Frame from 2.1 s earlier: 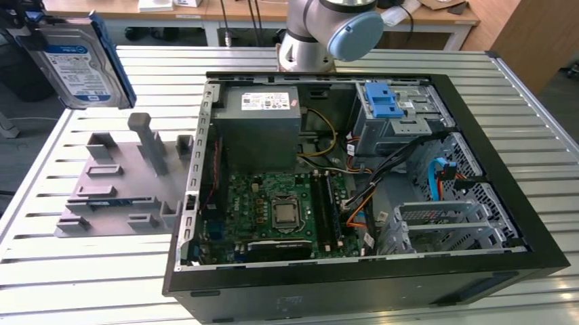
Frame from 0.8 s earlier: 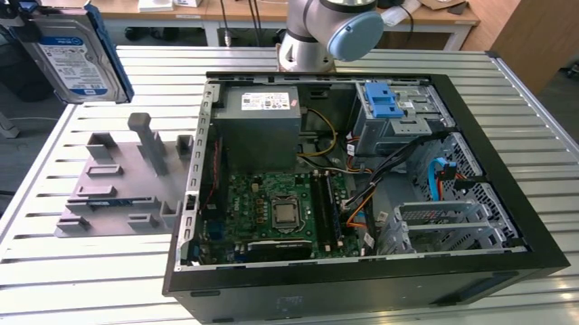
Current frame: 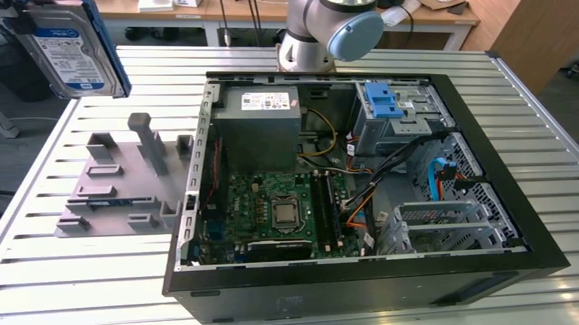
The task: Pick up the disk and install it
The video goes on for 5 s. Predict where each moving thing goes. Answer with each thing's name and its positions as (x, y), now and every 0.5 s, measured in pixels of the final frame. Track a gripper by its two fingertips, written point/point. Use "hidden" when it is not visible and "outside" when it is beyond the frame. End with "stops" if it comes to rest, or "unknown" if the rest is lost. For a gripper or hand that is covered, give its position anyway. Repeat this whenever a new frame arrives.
hard disk in blue caddy: (70, 50) (68, 45) (66, 40) (63, 34) (62, 30) (60, 25) (58, 22) stops
black robot gripper: (24, 32)/(28, 26) (21, 25)/(25, 19) (17, 20)/(21, 14) (13, 12)/(16, 6) (10, 8)/(14, 3) outside outside outside outside outside outside

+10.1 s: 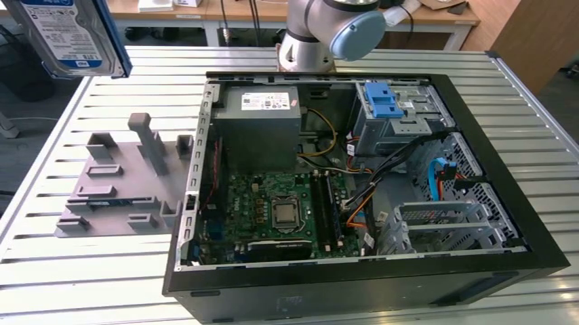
hard disk in blue caddy: (68, 25) (70, 28) (73, 29) (80, 30) (85, 31) (90, 32) (91, 36) (99, 38) (104, 39) (109, 40) (111, 42)
black robot gripper: outside outside outside (26, 4)/(30, 0) (29, 5)/(33, 1) (33, 7)/(37, 2) (36, 10)/(40, 5) (44, 11)/(48, 6) (51, 12)/(54, 7) (56, 13)/(59, 8) (58, 15)/(61, 10)

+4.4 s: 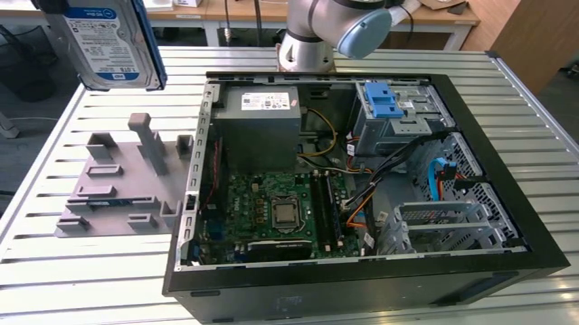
hard disk in blue caddy: (109, 40) (111, 42) (114, 44) (124, 45) (134, 45) (145, 45) (153, 46) (160, 46) (166, 46) (174, 46) (182, 47)
black robot gripper: (55, 13)/(59, 7) (57, 15)/(61, 9) (61, 16)/(65, 11) (73, 17)/(76, 12) (84, 19)/(88, 13) (96, 20)/(100, 14) (105, 20)/(109, 15) (114, 21)/(118, 15) (122, 21)/(125, 15) (131, 21)/(134, 16) (140, 22)/(143, 17)

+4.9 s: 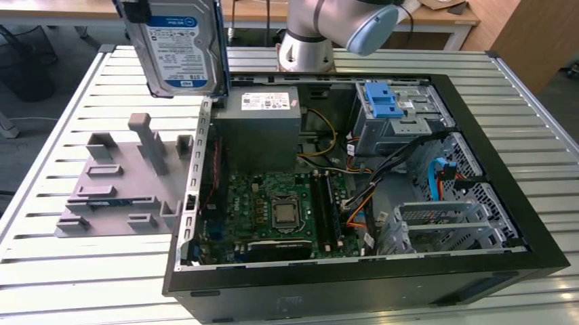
hard disk in blue caddy: (181, 47) (185, 49) (190, 50) (195, 52) (199, 54) (202, 55) (205, 57) (208, 58) (214, 60) (219, 61) (223, 61)
black robot gripper: (139, 22)/(142, 16) (144, 23)/(147, 18) (148, 25)/(151, 20) (153, 27)/(156, 21) (157, 28)/(160, 23) (161, 30)/(163, 25) (164, 33)/(167, 27) (168, 34)/(171, 29) (174, 35)/(177, 30) (180, 37)/(182, 31) (185, 37)/(187, 32)

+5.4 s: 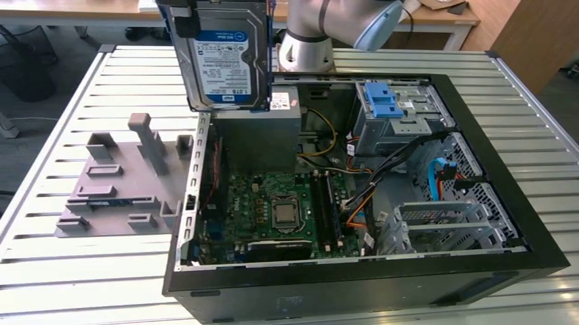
hard disk in blue caddy: (226, 61) (231, 61) (236, 62) (242, 63) (249, 65) (257, 67) (265, 68) (274, 70) (283, 70) (291, 71) (296, 72)
black robot gripper: (188, 37)/(190, 32) (194, 37)/(196, 32) (200, 38)/(202, 32) (205, 39)/(207, 33) (214, 41)/(216, 36) (223, 44)/(224, 38) (232, 46)/(233, 40) (242, 47)/(242, 42) (253, 48)/(253, 42) (261, 49)/(262, 43) (267, 50)/(268, 44)

